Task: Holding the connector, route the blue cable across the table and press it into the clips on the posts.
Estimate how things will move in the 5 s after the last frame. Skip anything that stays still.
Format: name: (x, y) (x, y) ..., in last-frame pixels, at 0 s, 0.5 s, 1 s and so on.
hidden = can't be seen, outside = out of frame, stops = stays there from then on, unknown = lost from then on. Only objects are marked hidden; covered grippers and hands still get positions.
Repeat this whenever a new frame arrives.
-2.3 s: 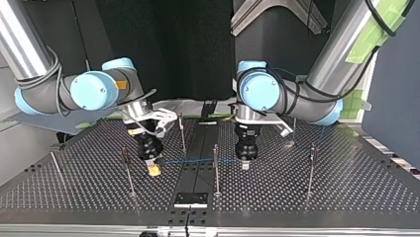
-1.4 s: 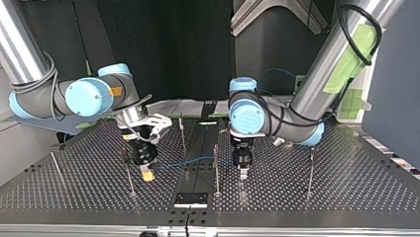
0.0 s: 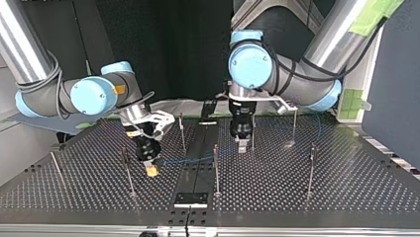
blue cable with connector: (264, 128) (262, 126) (261, 124) (260, 124) (259, 124) stops
robot's left gripper: (241, 146) (232, 137) (213, 133) (201, 137) (200, 148) (197, 161) (194, 171) (193, 176) (193, 175) (193, 169) (201, 166)
robot's right gripper: (156, 166) (154, 166) (154, 164) (150, 165) (149, 165) (149, 165) (147, 165) (144, 166) (143, 166) (144, 166) (152, 159)

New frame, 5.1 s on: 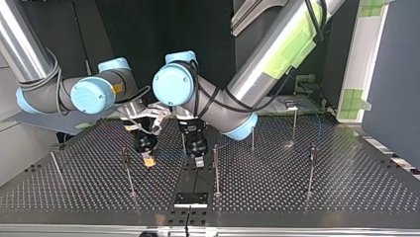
blue cable with connector: (256, 123) (255, 122) (254, 121) (253, 120) (251, 120) (248, 121) (246, 122) (246, 124) (245, 125) (243, 126) (242, 128)
robot's left gripper: (201, 165) (199, 152) (202, 140) (204, 131) (208, 120) (211, 103) (206, 103) (201, 112) (199, 114) (201, 120) (203, 127)
robot's right gripper: (153, 157) (155, 148) (156, 134) (159, 122) (162, 112) (162, 110) (157, 113) (154, 115) (152, 116) (149, 116) (144, 122)

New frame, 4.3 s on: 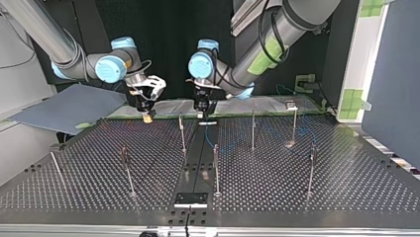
blue cable with connector: (244, 126) (242, 127) (241, 129) (240, 131) (239, 132) stops
robot's left gripper: (200, 117) (201, 126) (206, 134) (202, 141) (205, 135) (198, 120) (181, 108) (175, 109) (171, 104) (163, 113) (158, 121)
robot's right gripper: (150, 116) (146, 119) (140, 127) (135, 131) (136, 131) (135, 131) (129, 131) (127, 131) (127, 123) stops

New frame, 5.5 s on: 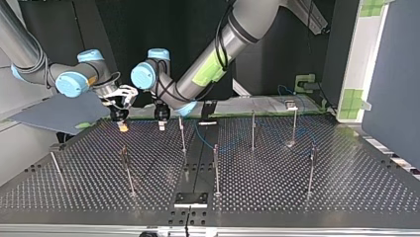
blue cable with connector: (236, 133) (236, 133) (235, 133) (232, 136) (227, 139) (222, 143) (220, 144) (218, 145) (215, 145) stops
robot's left gripper: (163, 126) (163, 124) (164, 125) (162, 128) (156, 136) (151, 138) (148, 143) (148, 150) (158, 169) (151, 166) (152, 164)
robot's right gripper: (126, 124) (126, 125) (126, 125) (123, 134) (109, 150) (97, 157) (93, 158) (92, 159) (91, 161) (88, 165) (89, 164)

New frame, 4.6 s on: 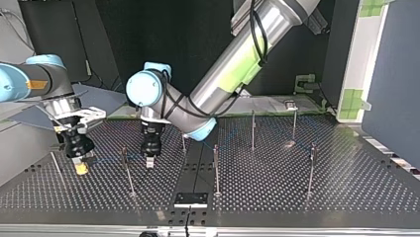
robot's left gripper: (150, 165) (152, 163) (152, 155) (141, 135) (140, 133) (154, 137) (150, 130) (161, 121) (169, 106) (178, 93) (184, 83)
robot's right gripper: (88, 165) (89, 164) (89, 164) (90, 164) (91, 164) (94, 163) (97, 163) (94, 163) stops

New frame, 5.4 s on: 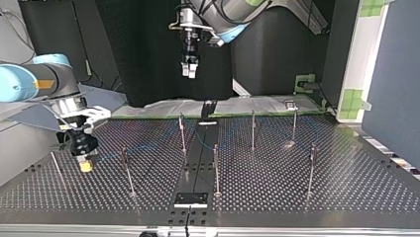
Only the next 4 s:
robot's left gripper: (189, 76) (198, 67) (207, 58) (218, 49) (223, 44) stops

